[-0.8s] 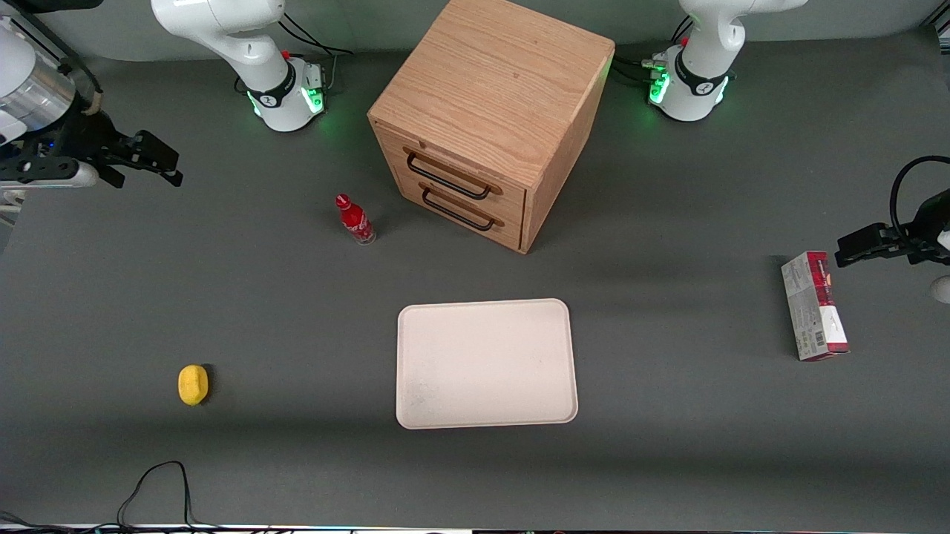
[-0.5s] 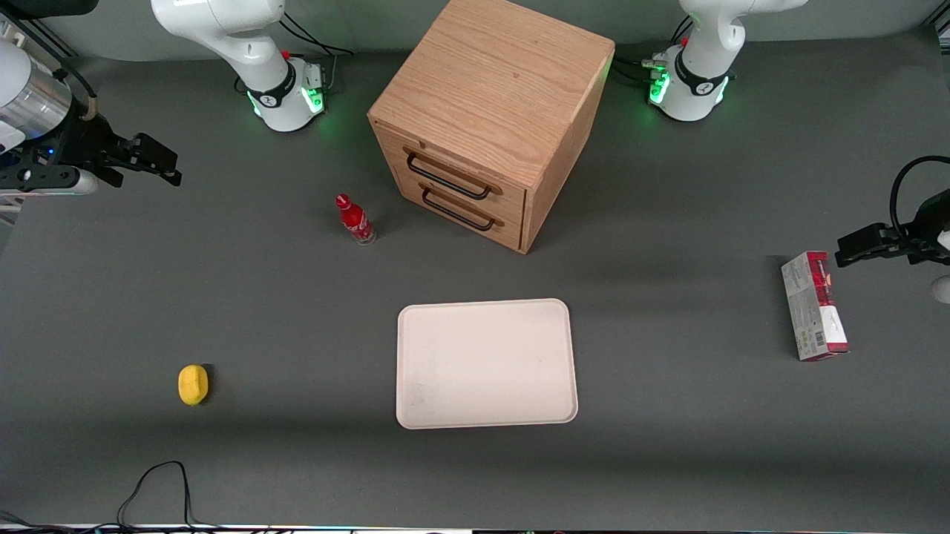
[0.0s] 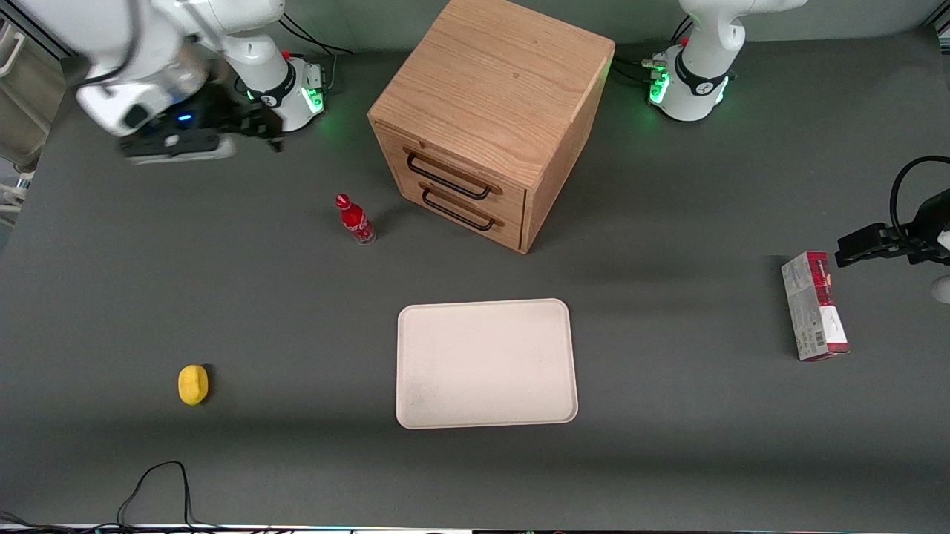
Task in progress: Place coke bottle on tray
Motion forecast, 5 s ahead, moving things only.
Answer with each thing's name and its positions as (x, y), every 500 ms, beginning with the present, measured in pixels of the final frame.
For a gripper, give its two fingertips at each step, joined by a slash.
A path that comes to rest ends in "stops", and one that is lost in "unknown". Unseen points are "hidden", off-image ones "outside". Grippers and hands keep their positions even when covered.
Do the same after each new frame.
red coke bottle: (355, 220) (355, 220) (355, 220) (355, 220) (356, 220) (358, 220) (356, 267) (358, 320) (392, 381) (407, 392) (408, 393)
left gripper: (279, 148)/(281, 126) (328, 171)/(334, 153) (340, 186)/(347, 170) (353, 202)/(360, 188) (358, 209)/(366, 195) (355, 206)/(364, 192) (350, 260)/(359, 242) (350, 320)/(358, 298) (392, 382)/(401, 363) (408, 393)/(419, 374) (407, 391)/(418, 363)

